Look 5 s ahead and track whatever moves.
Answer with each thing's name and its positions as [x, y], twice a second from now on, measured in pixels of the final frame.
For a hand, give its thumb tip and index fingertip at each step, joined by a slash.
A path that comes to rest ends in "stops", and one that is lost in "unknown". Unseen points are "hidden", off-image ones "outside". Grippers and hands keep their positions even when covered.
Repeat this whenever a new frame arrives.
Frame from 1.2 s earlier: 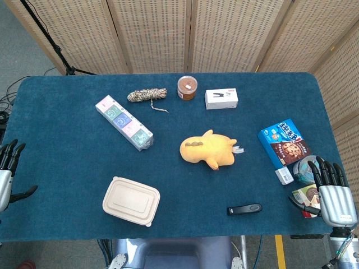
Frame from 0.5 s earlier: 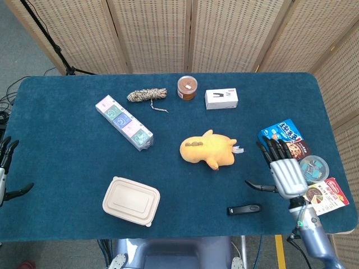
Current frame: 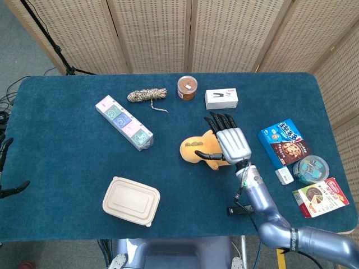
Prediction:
yellow plush toy: [209, 150] [209, 150] [209, 150] [209, 150] [209, 150] [209, 150] [209, 150] [209, 150] [213, 150] [220, 149] [211, 150]
left robot hand: [29, 182]/[13, 138] [29, 180]/[11, 137] [24, 180]/[4, 137] [19, 179]/[0, 136] [19, 179]/[0, 136] [22, 179]/[2, 136] [25, 179]/[5, 136] [23, 179]/[3, 136] [24, 179]/[4, 136] [27, 179]/[8, 136] [26, 180]/[7, 136]
right robot hand: [195, 151]/[205, 118] [174, 144]/[185, 115] [161, 145]/[174, 118] [155, 145]/[168, 120] [163, 143]/[175, 119] [180, 139]/[193, 116] [173, 143]/[186, 118] [165, 147]/[177, 122] [181, 143]/[193, 120] [199, 139]/[211, 117] [176, 148]/[187, 120]

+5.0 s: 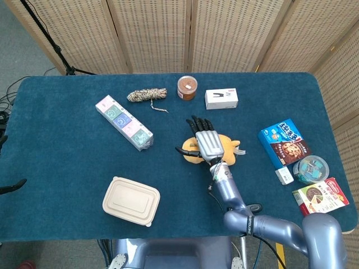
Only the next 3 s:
yellow plush toy: [211, 150] [209, 149] [215, 149] [223, 146] [211, 150] stops
left robot hand: [26, 180]/[7, 136] [25, 180]/[5, 136] [26, 180]/[7, 136] [29, 180]/[10, 137] [28, 181]/[10, 137] [29, 182]/[12, 139] [33, 184]/[17, 141]
right robot hand: [176, 148]/[187, 120] [164, 155]/[175, 127] [188, 146]/[200, 122] [206, 140]/[219, 118] [197, 147]/[208, 120] [209, 155]/[221, 121] [258, 160]/[275, 121]

